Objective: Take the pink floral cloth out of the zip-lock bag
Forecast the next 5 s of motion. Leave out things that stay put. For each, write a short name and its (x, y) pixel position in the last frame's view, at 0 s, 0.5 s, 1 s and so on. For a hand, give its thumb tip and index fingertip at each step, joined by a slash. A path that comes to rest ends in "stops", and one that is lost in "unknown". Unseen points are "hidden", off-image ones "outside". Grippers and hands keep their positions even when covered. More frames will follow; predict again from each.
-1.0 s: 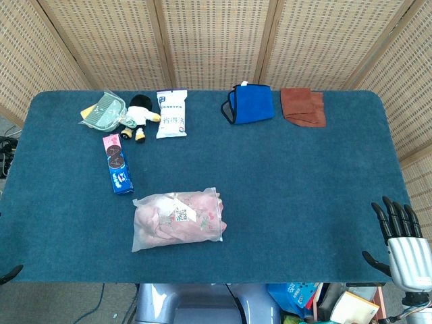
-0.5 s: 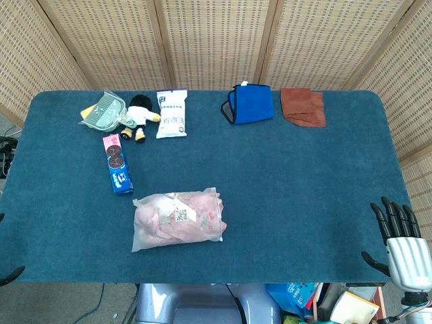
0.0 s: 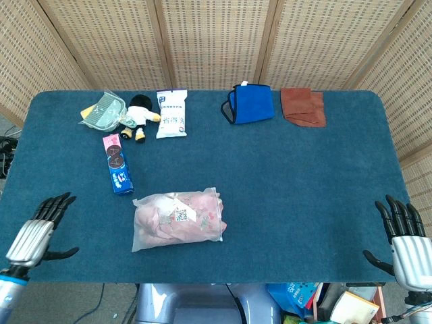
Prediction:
translucent zip-lock bag: (178, 219) (178, 219) (179, 219) (183, 215) (187, 203) (199, 184) (214, 179) (230, 183) (239, 188) (240, 189) (242, 190)
pink floral cloth: (180, 219) (180, 219) (183, 218) (190, 212) (197, 196) (210, 179) (225, 174) (241, 179) (250, 185) (248, 186) (248, 189)
left robot hand: (78, 249)/(76, 197) (143, 240)/(151, 192) (167, 240)/(176, 197) (175, 233)/(179, 200) (177, 218)/(180, 193) (184, 201)/(191, 175) (197, 196)/(206, 170) (211, 200)/(221, 174) (219, 204)/(231, 178) (220, 205)/(233, 180) (221, 206)/(235, 181)
right robot hand: (364, 251)/(376, 202) (365, 249)/(376, 199) (365, 248)/(376, 198) (361, 249)/(371, 199) (348, 240)/(354, 190) (330, 216)/(330, 166) (312, 200)/(308, 158) (293, 200)/(285, 162) (280, 205)/(264, 165) (273, 206)/(257, 164) (274, 203)/(259, 168)

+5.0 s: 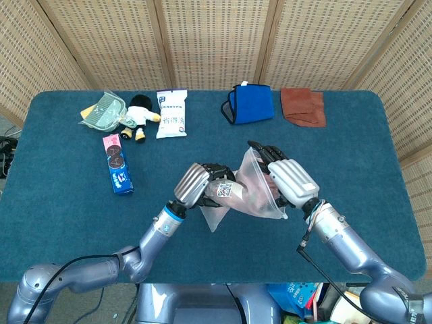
translucent zip-lock bag: (242, 190) (240, 191) (224, 206) (241, 213) (240, 216) (236, 219) (234, 219) (227, 198) (152, 177) (115, 178) (110, 180)
pink floral cloth: (248, 189) (245, 190) (232, 205) (245, 212) (244, 216) (241, 218) (240, 219) (251, 198) (263, 197) (267, 197) (273, 201)
left robot hand: (221, 206)/(235, 181) (218, 206)/(232, 181) (203, 217)/(218, 192) (173, 205)/(186, 168) (184, 201)/(200, 180) (199, 203)/(215, 182) (205, 197)/(212, 190) (186, 178)/(189, 173) (105, 160)/(106, 153) (68, 183)/(64, 142) (32, 213)/(20, 165)
right robot hand: (274, 203)/(259, 168) (272, 203)/(257, 171) (257, 215)/(250, 188) (275, 217)/(268, 194) (275, 225)/(267, 201) (269, 230)/(262, 205) (266, 231)/(261, 205) (279, 214)/(272, 191) (289, 203)/(282, 181) (292, 202)/(283, 172) (333, 212)/(334, 170)

